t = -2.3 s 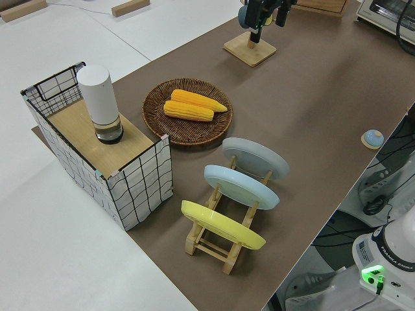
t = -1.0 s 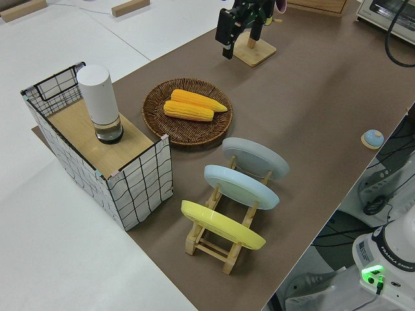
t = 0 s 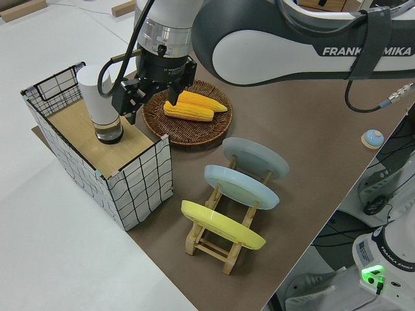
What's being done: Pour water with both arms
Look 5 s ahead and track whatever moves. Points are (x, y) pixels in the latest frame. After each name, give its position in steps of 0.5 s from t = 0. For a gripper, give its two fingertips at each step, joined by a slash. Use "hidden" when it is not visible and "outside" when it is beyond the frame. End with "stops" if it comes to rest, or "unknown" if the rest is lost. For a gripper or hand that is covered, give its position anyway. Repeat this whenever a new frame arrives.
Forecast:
white and clear water bottle: (101, 104) (101, 104) (101, 104) (100, 104) (100, 104) (100, 103) (98, 94) (101, 72) (123, 54) (153, 44) (190, 44)
robot's left gripper: (171, 103)/(132, 121) (149, 110)/(113, 130) (132, 110)/(99, 132) (122, 105)/(91, 128) (119, 103)/(94, 122) (115, 106)/(94, 122) (111, 95)/(90, 111) (112, 69)/(91, 86) (130, 54)/(110, 71) (167, 44)/(151, 60) (201, 39)/(188, 54)
robot's right gripper: outside/(319, 5) outside/(296, 6) outside/(284, 6) outside/(277, 3) outside/(274, 0) outside outside outside outside outside outside

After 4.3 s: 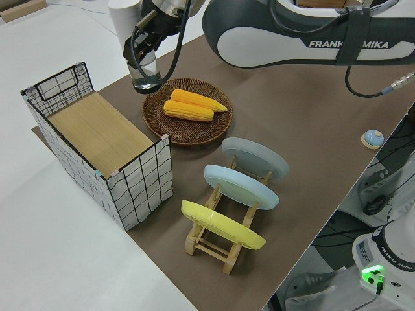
white and clear water bottle: (135, 44) (173, 44) (211, 44) (244, 46) (264, 51) (276, 53) (279, 54) (279, 54) (279, 54) (281, 56) (298, 63)
pink mug: hidden hidden hidden hidden (325, 45) (319, 71) (310, 89) (301, 102) (299, 101) stops
robot's left gripper: (150, 48)/(133, 64) (185, 41)/(171, 56) (220, 42)/(209, 57) (253, 49)/(243, 63) (274, 56)/(265, 67) (287, 57)/(277, 69) (287, 57)/(277, 69) (287, 57)/(277, 69) (287, 58)/(278, 69) (288, 58)/(278, 70) (299, 63)/(289, 74)
robot's right gripper: outside outside outside (331, 12)/(330, 13) (331, 34)/(331, 35) (328, 65)/(327, 66) (317, 86)/(316, 86) (310, 95)/(308, 96) (311, 84)/(299, 88) (320, 60)/(301, 65) (333, 37)/(315, 42)

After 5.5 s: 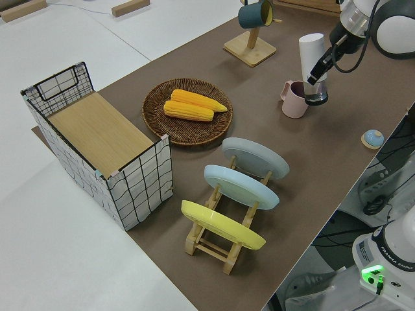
white and clear water bottle: (314, 69) (323, 77) (332, 85) (333, 90) (330, 92) (328, 93) (328, 94) (328, 94) (330, 95) stops
robot's left gripper: (319, 71)/(309, 82) (331, 81)/(321, 91) (341, 88)/(330, 97) (343, 95)/(333, 104) (337, 95)/(327, 105) (339, 93)/(328, 103) (339, 94)/(328, 103) (337, 95)/(326, 104) (341, 97)/(331, 106) stops
robot's right gripper: outside/(336, 6) outside outside outside outside outside outside outside outside outside outside

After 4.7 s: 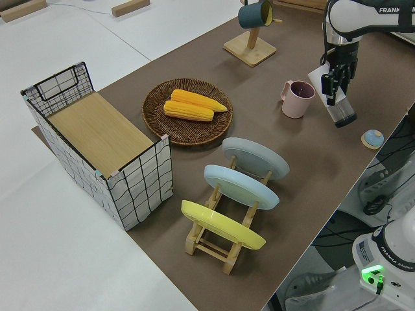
white and clear water bottle: (332, 95) (333, 95) (332, 93) (330, 91) (330, 92) (320, 87) (306, 80) (287, 77) (278, 71) (272, 67) (266, 66)
robot's left gripper: (342, 97)/(331, 105) (343, 96)/(332, 105) (343, 93)/(333, 102) (338, 93)/(328, 102) (338, 94)/(328, 103) (330, 88)/(321, 98) (312, 82)/(304, 93) (293, 78)/(285, 91) (283, 71)/(276, 85) (278, 67)/(272, 81) (274, 67)/(267, 81)

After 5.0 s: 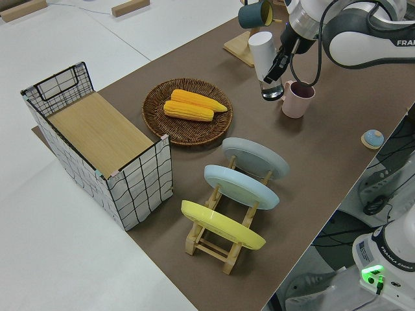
white and clear water bottle: (266, 66) (234, 62) (203, 57) (173, 55) (149, 62) (125, 69) (108, 80) (103, 99) (101, 107) (100, 112) (99, 113)
robot's left gripper: (274, 67)/(267, 81) (261, 64)/(253, 79) (220, 59)/(211, 74) (182, 54)/(170, 70) (149, 47)/(133, 63) (132, 65)/(112, 81) (122, 86)/(100, 102) (118, 102)/(97, 118) (116, 113)/(94, 129) (115, 116)/(93, 132) (118, 107)/(85, 132)

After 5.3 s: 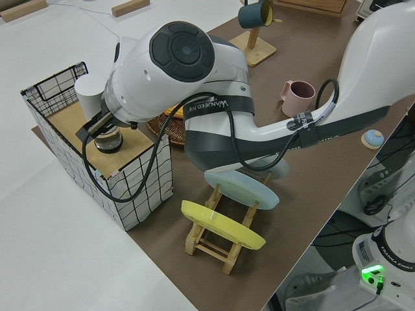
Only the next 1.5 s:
robot's left gripper: (121, 110)/(88, 135) (151, 106)/(119, 130) (199, 74)/(170, 95) (239, 48)/(214, 67)

